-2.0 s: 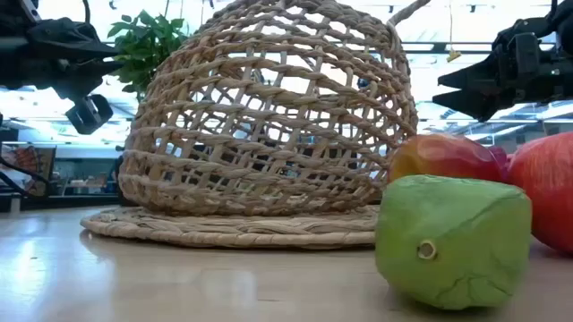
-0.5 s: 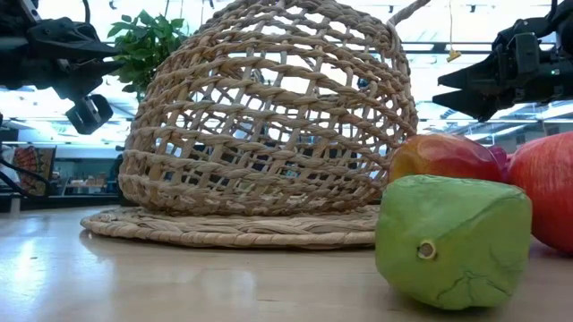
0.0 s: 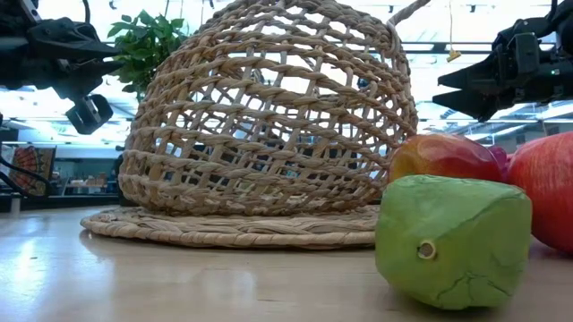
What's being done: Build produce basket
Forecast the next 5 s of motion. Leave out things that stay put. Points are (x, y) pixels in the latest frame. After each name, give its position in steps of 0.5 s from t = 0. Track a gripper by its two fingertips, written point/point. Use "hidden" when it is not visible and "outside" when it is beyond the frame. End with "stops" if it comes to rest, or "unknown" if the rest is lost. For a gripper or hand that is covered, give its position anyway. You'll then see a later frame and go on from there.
right gripper: (438, 80)/(432, 99) (449, 9)/(441, 46) (475, 0)/(461, 3) (464, 0)/(450, 15) (475, 23)/(473, 64) (470, 69)/(465, 98) (442, 89)/(442, 116) (447, 98)/(449, 121) (449, 123)/(450, 146) (456, 148)/(457, 169) (462, 173)/(465, 192)

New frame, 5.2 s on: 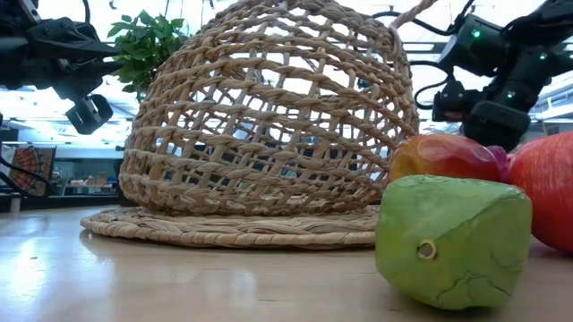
orange: hidden hidden (437, 136) (423, 92) hidden hidden hidden hidden hidden hidden hidden
right gripper: (465, 183)/(467, 201) (462, 185)/(462, 197) (443, 152)/(437, 160) (419, 87)/(409, 88) outside outside outside outside outside outside outside

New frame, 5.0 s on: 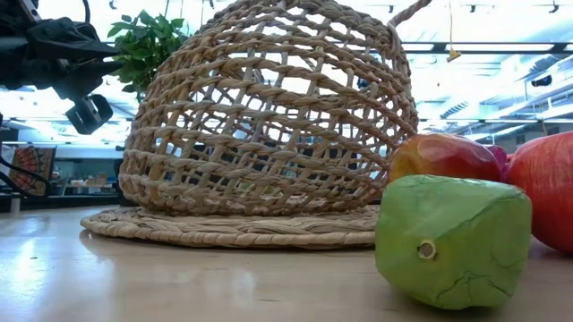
orange: hidden hidden (314, 37) (297, 82) (293, 105) (298, 120) (304, 128) (301, 174) (294, 179) stops
right gripper: outside outside (313, 36)/(308, 26) (299, 81)/(295, 73) (295, 104)/(291, 98) (299, 119)/(296, 115) (309, 125)/(312, 121) (292, 103)/(307, 91) (298, 46)/(310, 28) (316, 15)/(329, 0) (335, 13)/(350, 0)

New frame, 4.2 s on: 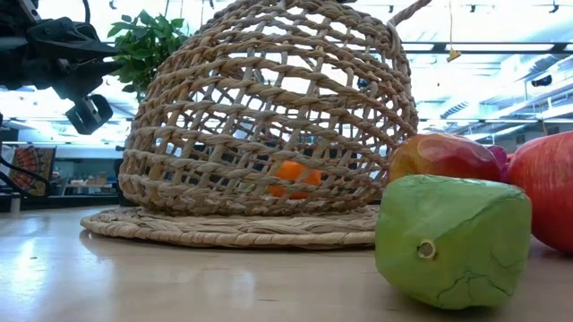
right gripper: (304, 16)/(316, 0) (323, 14)/(338, 0) (343, 13)/(359, 0) (362, 11)/(381, 0) (376, 36)/(390, 26) (390, 64)/(405, 61) (397, 107)/(414, 107) (403, 149)/(423, 154) (407, 177)/(427, 184) (407, 183)/(424, 190) (410, 185)/(422, 190)

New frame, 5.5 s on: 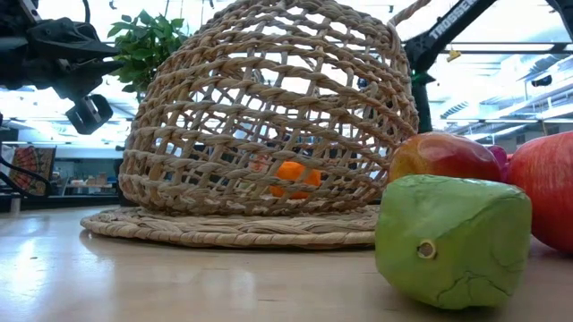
red pepper: hidden (387, 128) (378, 48) hidden hidden hidden hidden hidden hidden (317, 23) (331, 52)
right gripper: (403, 170)/(412, 174) (379, 121)/(386, 123) (367, 41)/(372, 38) outside outside outside outside outside outside outside (317, 32)/(320, 22)

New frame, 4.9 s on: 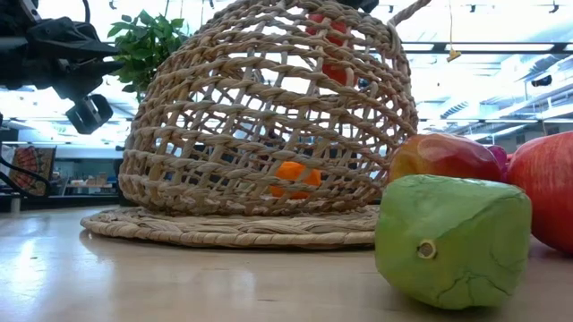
red pepper: (332, 49) (327, 64) (318, 72) (315, 89) (316, 111) (321, 136) (338, 149) (311, 167) (313, 172) stops
wicker basket: (270, 107) (270, 107) (270, 107) (270, 107) (270, 107) (270, 107) (273, 107) (278, 107) (283, 107) stops
right gripper: (318, 30)/(321, 20) (314, 41)/(316, 31) (308, 55)/(309, 46) (302, 73)/(302, 65) (298, 97)/(294, 91) (300, 119)/(295, 114) (317, 128)/(314, 123) (315, 125)/(334, 124) (323, 82)/(342, 70) (340, 40)/(357, 22) outside

